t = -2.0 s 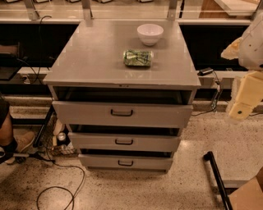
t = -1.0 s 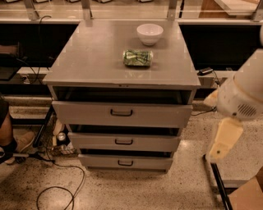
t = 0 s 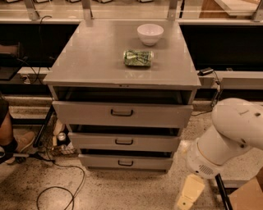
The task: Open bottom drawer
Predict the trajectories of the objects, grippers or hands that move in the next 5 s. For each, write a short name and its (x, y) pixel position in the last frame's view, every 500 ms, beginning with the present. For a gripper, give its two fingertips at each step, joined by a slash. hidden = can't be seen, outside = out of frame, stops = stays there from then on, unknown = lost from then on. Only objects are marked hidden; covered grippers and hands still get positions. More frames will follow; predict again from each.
white gripper with yellow fingers: (182, 155)/(178, 208) (176, 155)/(174, 208) (160, 159)/(161, 205) (145, 159)/(146, 201) (144, 164)/(145, 205) (147, 163)/(146, 201) (150, 164)/(148, 198) (151, 166)/(147, 196) (150, 165)/(146, 196) (149, 163)/(145, 196) (147, 159)/(143, 192)

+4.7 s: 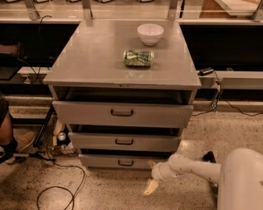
white gripper with yellow fingers: (148, 162)/(144, 194) (147, 158)/(143, 190) (146, 155)/(142, 187) (146, 154)/(141, 186) (145, 152)/(141, 184) (145, 151)/(142, 182) (144, 152)/(142, 175) (143, 154)/(141, 168) (143, 155)/(141, 166) (143, 158)/(142, 168) (144, 161)/(143, 171)

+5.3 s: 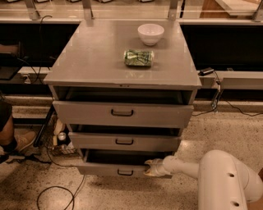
white gripper with yellow fingers: (145, 163)/(144, 173) (145, 164)/(144, 174) (145, 164)/(144, 175) (145, 164)/(144, 175) (145, 165)/(144, 178) (147, 164)/(145, 184) (149, 159)/(146, 192) (149, 163)/(147, 190) (149, 166)/(147, 186) (148, 169)/(147, 183) (150, 172)/(148, 185)

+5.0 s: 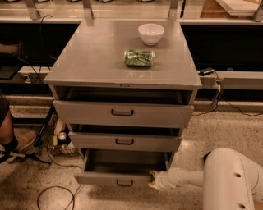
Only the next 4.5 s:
white gripper with yellow fingers: (150, 172)/(148, 185) (150, 176)/(148, 187) (151, 180)/(149, 191) (150, 180)/(149, 192) (150, 180)/(148, 192) (151, 178)/(149, 196) (154, 172)/(149, 208) (156, 171)/(151, 207) (167, 168)/(161, 205) (176, 165)/(170, 203)

